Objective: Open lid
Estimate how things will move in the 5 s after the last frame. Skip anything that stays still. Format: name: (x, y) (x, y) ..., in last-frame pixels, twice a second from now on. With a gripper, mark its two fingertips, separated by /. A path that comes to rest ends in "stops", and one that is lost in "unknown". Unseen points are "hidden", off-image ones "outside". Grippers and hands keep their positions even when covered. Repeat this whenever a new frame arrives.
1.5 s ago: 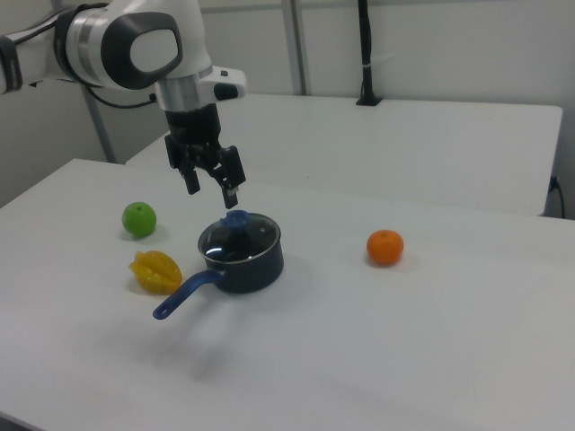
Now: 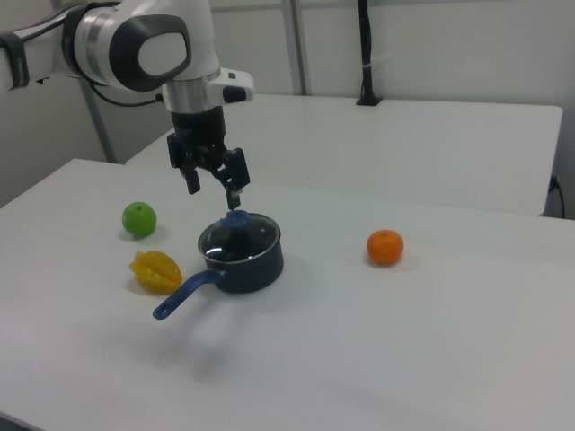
glass lid with blue knob: (239, 236) (239, 236) (239, 236) (239, 236) (239, 236) (238, 236) (238, 233) (240, 227) (256, 224) (274, 226) (299, 249)
gripper: (238, 207)/(202, 193) (233, 201)/(199, 191) (258, 220)/(226, 210) (258, 225)/(225, 215) (260, 227)/(228, 217) (256, 228)/(231, 221) (249, 225)/(228, 219) (249, 215)/(228, 209) (254, 205)/(233, 200) (286, 212)/(264, 206) (340, 236)/(316, 227)

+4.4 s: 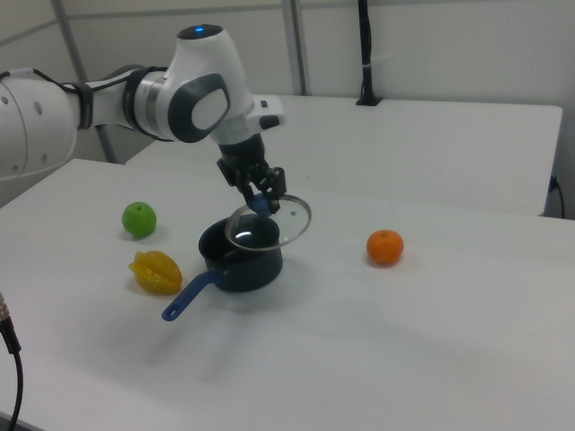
glass lid with blue knob: (269, 222) (294, 244) (320, 267) (336, 288) (332, 304) (331, 310) (330, 314) stops
gripper: (278, 210)/(256, 203) (330, 231)/(307, 223) (354, 259)/(329, 250) (353, 276)/(328, 267) (347, 293)/(323, 284) (345, 302)/(321, 292) (345, 302)/(320, 294) (346, 302)/(320, 294) (352, 300)/(313, 288) (338, 265)/(300, 251) (254, 215)/(222, 203)

